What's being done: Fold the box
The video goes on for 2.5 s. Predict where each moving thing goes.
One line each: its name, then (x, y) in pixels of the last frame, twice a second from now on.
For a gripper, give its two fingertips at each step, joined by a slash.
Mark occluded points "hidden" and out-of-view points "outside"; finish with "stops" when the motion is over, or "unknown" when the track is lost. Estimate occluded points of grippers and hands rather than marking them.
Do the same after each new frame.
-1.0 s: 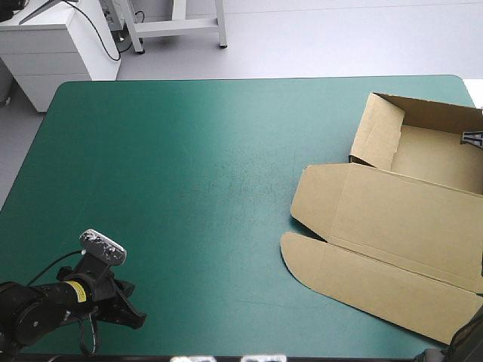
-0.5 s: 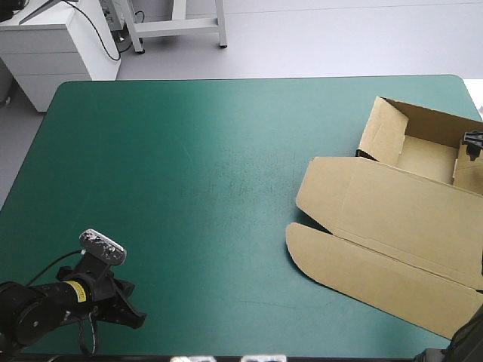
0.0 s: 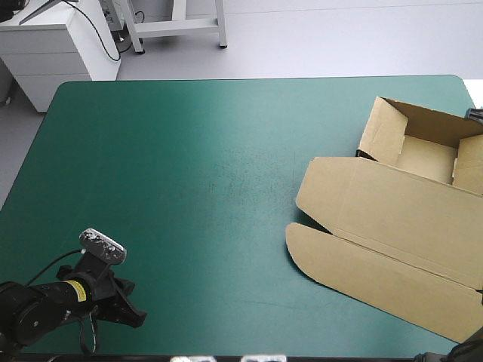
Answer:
left gripper: (146, 315)/(140, 324) (149, 306)/(143, 315) (149, 304)/(144, 313) (149, 313)/(144, 322) (149, 325)/(143, 334) (148, 336)/(143, 345)
right gripper: (466, 117)/(468, 110) (441, 109)/(443, 100) (394, 132)/(393, 124) (384, 193)/(381, 184) (382, 263)/(378, 252) (380, 332)/(375, 321)

